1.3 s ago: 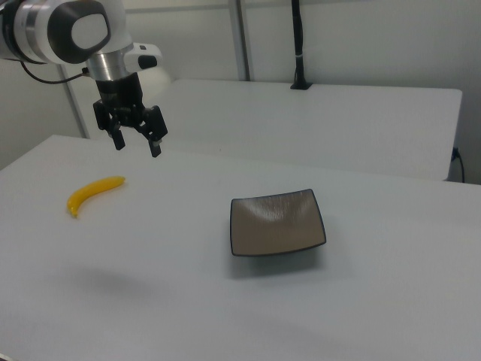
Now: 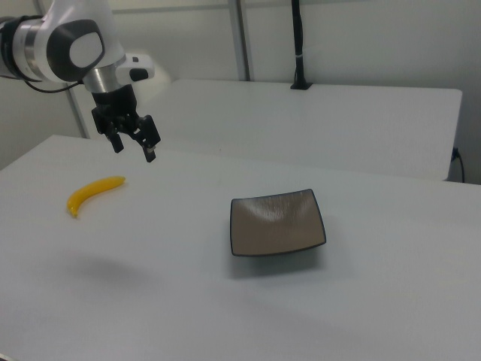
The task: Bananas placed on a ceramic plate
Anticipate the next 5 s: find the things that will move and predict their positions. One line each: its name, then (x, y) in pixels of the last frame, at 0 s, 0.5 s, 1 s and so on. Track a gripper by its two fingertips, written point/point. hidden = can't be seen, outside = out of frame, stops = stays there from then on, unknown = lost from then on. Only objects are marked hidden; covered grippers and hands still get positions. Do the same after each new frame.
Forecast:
yellow banana: (93, 191) (93, 191) (93, 191) (93, 191) (95, 191) (97, 190) (101, 188) (121, 175) (151, 173) (189, 175) (230, 189)
gripper: (151, 161)/(122, 152) (133, 162)/(111, 148) (117, 165)/(96, 150) (105, 180)/(87, 165) (101, 195)/(84, 181) (100, 195)/(91, 188) (103, 191)/(97, 187) (123, 180)/(116, 176) (144, 178)/(136, 177) (193, 179)/(183, 179) (235, 188)/(224, 188)

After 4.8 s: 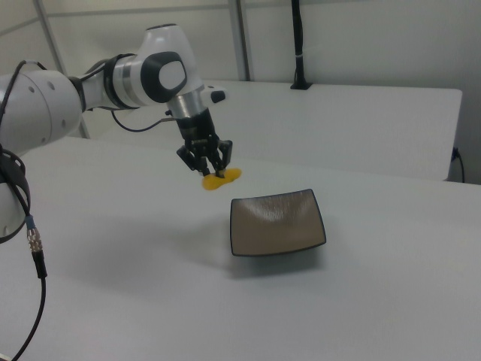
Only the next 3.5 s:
yellow banana: (221, 179) (249, 208) (269, 220) (281, 221) (279, 222) stops
gripper: (223, 185)/(213, 186) (253, 187)/(241, 187) (273, 171)/(241, 174) (252, 161)/(222, 159) (172, 145)/(143, 136) (152, 163)/(121, 155) (155, 166)/(123, 158) (155, 168)/(124, 160)

